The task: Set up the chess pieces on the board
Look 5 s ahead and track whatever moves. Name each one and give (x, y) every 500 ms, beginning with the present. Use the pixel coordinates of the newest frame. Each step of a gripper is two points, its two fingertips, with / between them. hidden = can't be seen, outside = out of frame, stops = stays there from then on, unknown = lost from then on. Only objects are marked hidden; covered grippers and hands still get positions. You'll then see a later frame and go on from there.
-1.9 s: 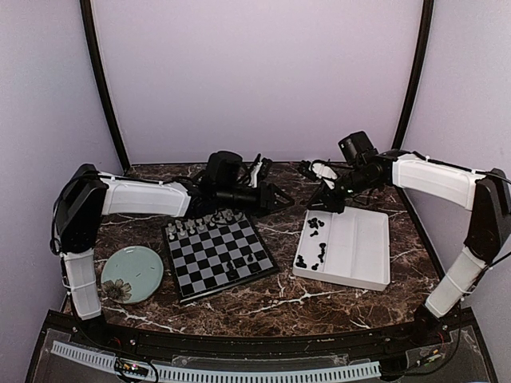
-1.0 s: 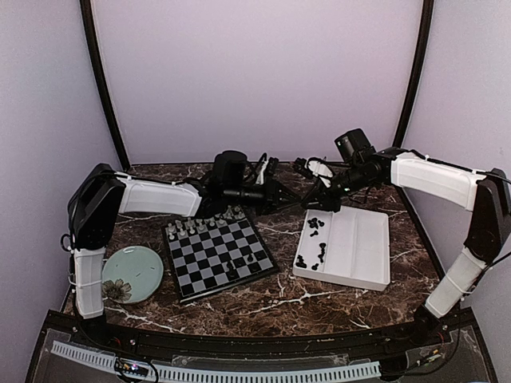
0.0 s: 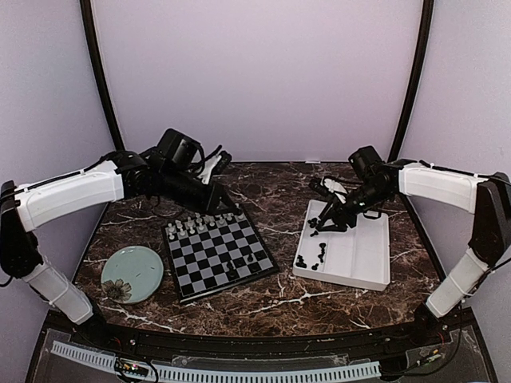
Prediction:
black pawn: (239, 213) (201, 281) hidden (198, 284) stops
robot's left gripper: (233, 210)/(235, 210) (197, 282)/(198, 283) (191, 282)/(193, 284) (197, 281)/(199, 283) (192, 281)/(199, 286) (200, 251)/(213, 260) (228, 213)/(242, 217) (229, 213)/(243, 216) (229, 213)/(242, 216) (228, 215)/(242, 218) (228, 217)/(241, 220)
robot's right gripper: (318, 229)/(321, 218) (316, 231)/(320, 220) (316, 231)/(320, 220) (316, 232)/(320, 222) (316, 233)/(320, 222) (321, 232)/(325, 222) (323, 228)/(324, 217) (319, 236)/(318, 223) (318, 236)/(316, 226) (316, 241)/(315, 233) (319, 242)/(317, 234)

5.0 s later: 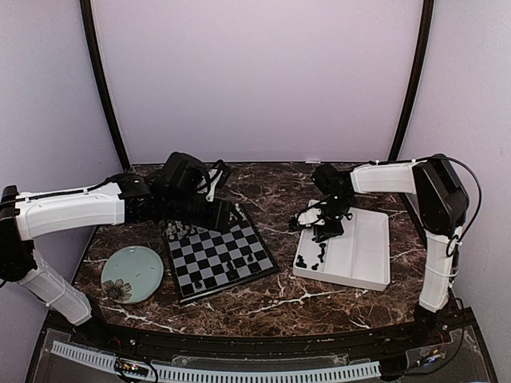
black pawn: (315, 237) (315, 235) (313, 221) (307, 203) (304, 201) (303, 200) (303, 199) (303, 195) (303, 194) (283, 199) (250, 210)
robot's left gripper: (228, 217)/(241, 220) (229, 217)/(242, 219) (245, 207)/(257, 208) (275, 200)/(287, 198) (292, 206)/(300, 202) (292, 203)/(300, 198) (298, 196)/(304, 191) (300, 196)/(304, 192) (301, 196)/(303, 194) (297, 199)/(299, 198) (243, 206)/(246, 206)
robot's right gripper: (319, 242)/(317, 234) (319, 242)/(318, 238) (314, 218)/(314, 214) (306, 203)/(307, 199) (305, 203)/(306, 199) (304, 204)/(305, 200) (304, 203)/(305, 199) (303, 200)/(304, 196) (303, 199)/(304, 196) (316, 198)/(318, 189) (330, 205)/(333, 198)

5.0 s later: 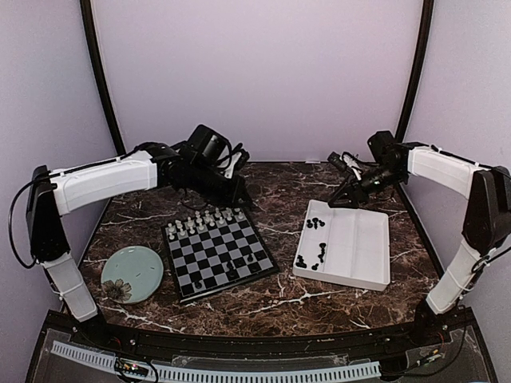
black pawn: (252, 207) (195, 254) (181, 275) (184, 279) stops
robot's left gripper: (249, 204)/(251, 204) (185, 260)/(187, 261) (181, 271)/(183, 272) (184, 274)/(186, 275) (183, 275)/(186, 277) (180, 272)/(189, 275) (196, 222)/(207, 224) (201, 217)/(212, 218) stops
robot's right gripper: (330, 204)/(333, 198) (326, 209)/(330, 203) (324, 211)/(327, 205) (323, 211)/(327, 206) (323, 211)/(326, 206) (324, 214)/(327, 207) (324, 230)/(323, 221) (323, 221)/(321, 212) (319, 221)/(316, 211) (318, 232)/(314, 222) (323, 234)/(320, 227)

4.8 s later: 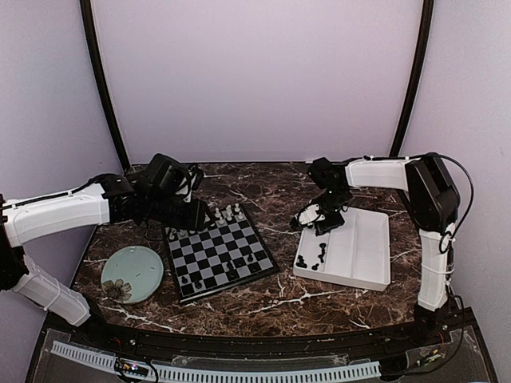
tall black chess piece: hidden (309, 237) (309, 237) (309, 237) hidden hidden hidden hidden (318, 231) hidden hidden
robot's left gripper: (202, 220)/(214, 220) (204, 221)/(215, 221) (211, 221)/(222, 222) (213, 216)/(224, 217) (212, 218)/(223, 219) (204, 220)/(215, 221) (202, 222)/(213, 223) stops
robot's right gripper: (322, 234)/(318, 225) (323, 235)/(321, 230) (319, 234)/(319, 228) (317, 236)/(317, 229) (320, 241)/(316, 232) (325, 243)/(319, 235) (327, 247)/(319, 239) (328, 253)/(319, 245) (318, 234)/(313, 225) (330, 252)/(325, 244) (329, 250)/(325, 245)

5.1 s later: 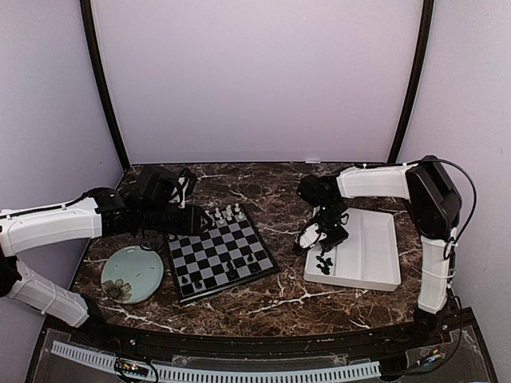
small black chess piece: (323, 253) (318, 215) (300, 192) (294, 185) (293, 184) (292, 184) (272, 197) (229, 252) (204, 276) (207, 279) (208, 280)
robot's left gripper: (201, 222)/(212, 223) (219, 211)/(228, 211) (268, 181)/(277, 179) (286, 188)/(293, 185) (289, 183)/(296, 181) (290, 183)/(292, 182) (271, 192)/(274, 192) (227, 248)/(229, 249) (208, 269)/(210, 270) (209, 274)/(211, 275) (208, 274)/(210, 276)
robot's right gripper: (329, 249)/(325, 245) (323, 219)/(323, 215) (301, 194)/(302, 192) (298, 189)/(298, 187) (293, 191)/(294, 190) (293, 193)/(294, 191) (312, 204)/(311, 198) (318, 219)/(326, 208) (316, 220)/(325, 208) (313, 224)/(321, 210) (312, 226)/(320, 211)

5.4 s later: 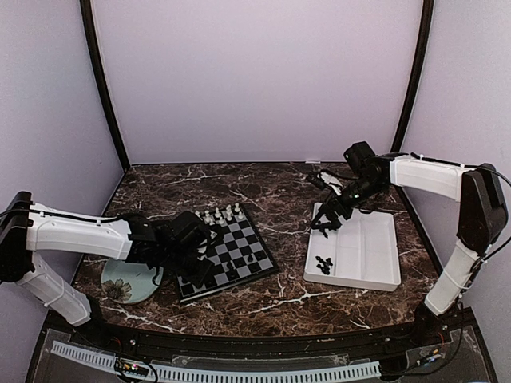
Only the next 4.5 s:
tall black chess piece: (323, 230) (323, 230) (323, 230) (323, 230) (322, 231) (321, 234) (320, 235) (320, 232) (319, 218) (318, 208)
robot's left gripper: (209, 274)/(212, 275) (206, 274)/(213, 278) (209, 238)/(223, 245) (211, 211)/(226, 215) (210, 211)/(225, 214) (210, 209)/(226, 213) (211, 211)/(226, 214) (228, 209)/(243, 212) (276, 202)/(288, 202) (309, 210)/(316, 208)
robot's right gripper: (312, 226)/(320, 212) (312, 227)/(320, 212) (320, 210)/(329, 191) (330, 219)/(331, 204) (327, 232)/(324, 217) (323, 236)/(319, 223) (325, 239)/(322, 230) (327, 241)/(326, 236) (326, 226)/(327, 223) (322, 212)/(323, 209)

